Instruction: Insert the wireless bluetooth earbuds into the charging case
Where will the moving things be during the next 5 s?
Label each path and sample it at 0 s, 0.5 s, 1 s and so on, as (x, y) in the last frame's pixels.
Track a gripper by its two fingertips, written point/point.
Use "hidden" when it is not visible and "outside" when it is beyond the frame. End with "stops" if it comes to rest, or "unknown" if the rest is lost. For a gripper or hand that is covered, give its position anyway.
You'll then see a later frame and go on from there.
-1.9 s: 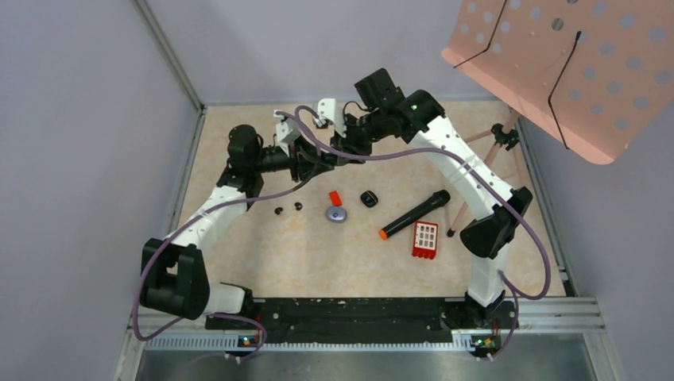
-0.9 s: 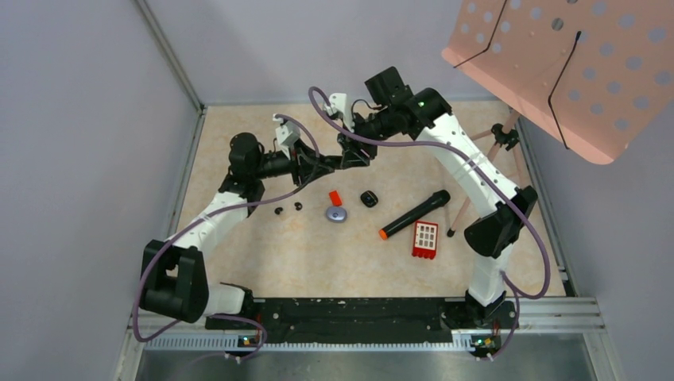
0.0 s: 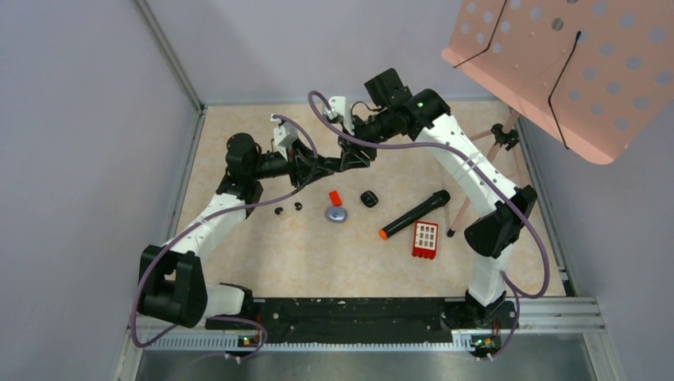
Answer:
black oval charging case: (332, 164) (332, 161) (332, 160) (332, 161) (330, 160) (323, 154) (316, 149) (274, 139) (244, 138) (235, 138) (234, 138)
robot's left gripper: (332, 163)/(334, 170) (332, 161)/(334, 168) (332, 161)/(335, 170) (334, 163)/(335, 170) (333, 162)/(335, 169) (334, 167)/(336, 173) (317, 155)/(320, 159) (268, 144)/(273, 145) (238, 149)/(245, 147) stops
robot's right gripper: (342, 168)/(342, 158) (342, 165)/(342, 160) (343, 164)/(343, 158) (343, 167)/(343, 160) (342, 165)/(344, 156) (344, 156)/(346, 147) (340, 144)/(343, 134) (328, 159)/(330, 155) (305, 200)/(308, 198) (300, 204)/(305, 202) (299, 204)/(303, 202)

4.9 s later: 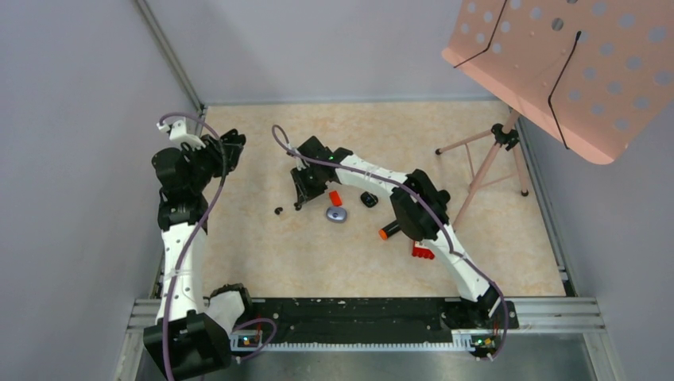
black oval charging case: (234, 138) (234, 140) (245, 140) (281, 148) (301, 154) (313, 157) (313, 157) (316, 154) (309, 147) (277, 134) (242, 128)
small black earbud: (298, 205) (297, 206) (305, 196) (333, 153) hidden hidden hidden hidden hidden hidden hidden
robot's left gripper: (234, 148)/(240, 146) (234, 149)/(240, 147) (241, 147)/(247, 146) (289, 158)/(292, 161) (317, 159)/(319, 164) (319, 159)/(321, 164) (319, 157)/(321, 162) (319, 155)/(321, 160) (311, 154)/(314, 158) (273, 139)/(279, 142) (236, 135)/(243, 136)
robot's right gripper: (299, 204)/(304, 202) (298, 205)/(299, 204) (303, 201)/(304, 200) (337, 142)/(337, 141) (329, 147)/(329, 146) (328, 148)/(328, 147) (327, 150)/(327, 150) (327, 151)/(327, 145) (341, 141)/(343, 132) (319, 170)/(321, 163) (288, 207)/(288, 202)

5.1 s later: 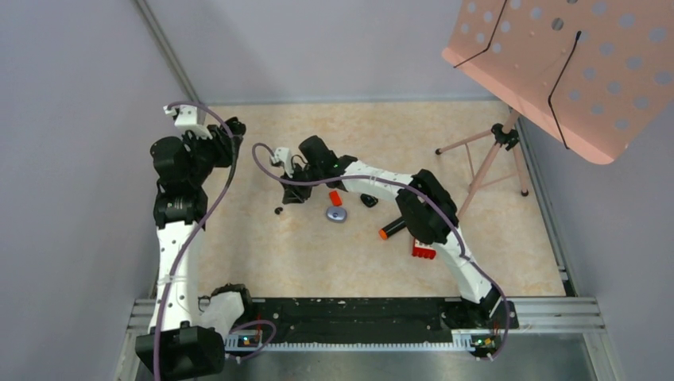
small black earbud: (278, 211) (278, 211) (278, 211) (278, 211) hidden hidden hidden (351, 253) stops
robot's right gripper: (283, 203)/(284, 197) (273, 207)/(280, 195) (275, 211)/(281, 200) (279, 212)/(281, 207) (298, 221)/(297, 216) (335, 236)/(330, 232) (362, 254)/(348, 250) (350, 236)/(346, 229) (346, 248)/(348, 245) stops

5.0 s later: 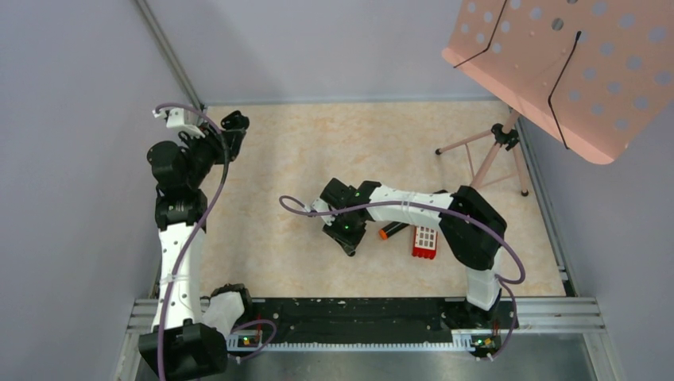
black oval charging case: (235, 121) (235, 123) (235, 123) (235, 125) (235, 126) (237, 127) (237, 128) (240, 129) (254, 133) (307, 167) (323, 187)
robot's left gripper: (235, 131)/(242, 130) (235, 132)/(242, 132) (235, 133)/(242, 132) (236, 135)/(242, 134) (236, 134)/(242, 133) (237, 137)/(243, 136) (237, 137)/(244, 136) (239, 138)/(245, 136) (252, 140)/(258, 141) (304, 172)/(307, 178) (318, 191)/(320, 198)
robot's right gripper: (347, 251)/(350, 247) (347, 255)/(350, 249) (349, 251)/(352, 246) (352, 249)/(354, 244) (352, 248)/(355, 242) (353, 246)/(355, 241) (353, 244)/(354, 240) (354, 244)/(355, 242) (351, 228)/(351, 227) (352, 168)/(352, 168) (327, 160)/(327, 160)

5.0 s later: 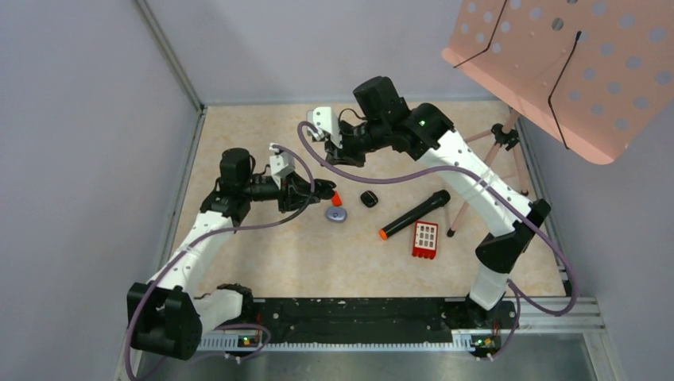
black oval charging case: (324, 188) (325, 181) (325, 177) (324, 175) (323, 175) (323, 175) (324, 174) (323, 168) (322, 162) (323, 163) (319, 177)
robot's left gripper: (319, 191)/(320, 198) (320, 182)/(321, 190) (320, 179)/(322, 187) (321, 176)/(323, 183) (320, 175)/(322, 182) (320, 173)/(322, 180) (321, 175)/(323, 182) (320, 170)/(322, 177) (317, 163)/(321, 169) (321, 170)/(323, 175) (317, 164)/(320, 167)
robot's right gripper: (326, 163)/(326, 162) (321, 174)/(321, 173) (320, 173)/(320, 172) (319, 171)/(318, 170) (318, 171)/(318, 170) (317, 171)/(317, 166) (334, 170)/(335, 152) (337, 196)/(338, 167) (344, 186)/(348, 154) (331, 188)/(331, 157) (340, 187)/(343, 155)

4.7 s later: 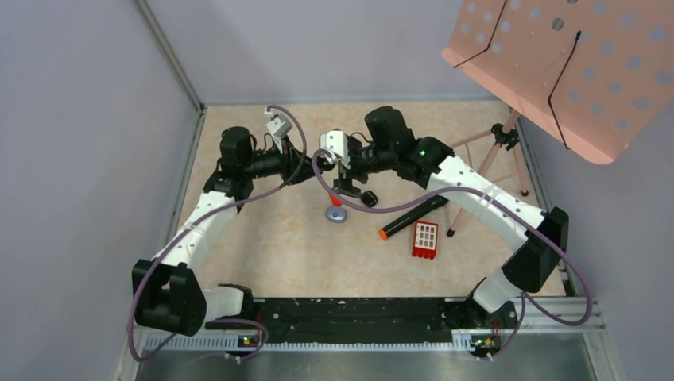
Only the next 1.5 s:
black oval charging case: (322, 162) (317, 190) (308, 204) (302, 207)
robot's left gripper: (319, 165)/(322, 169) (314, 182)/(318, 184) (303, 215)/(308, 214) (275, 192)/(298, 189)
robot's right gripper: (330, 191)/(329, 159) (352, 180)/(362, 152) (365, 192)/(384, 167) (371, 158)/(400, 140)

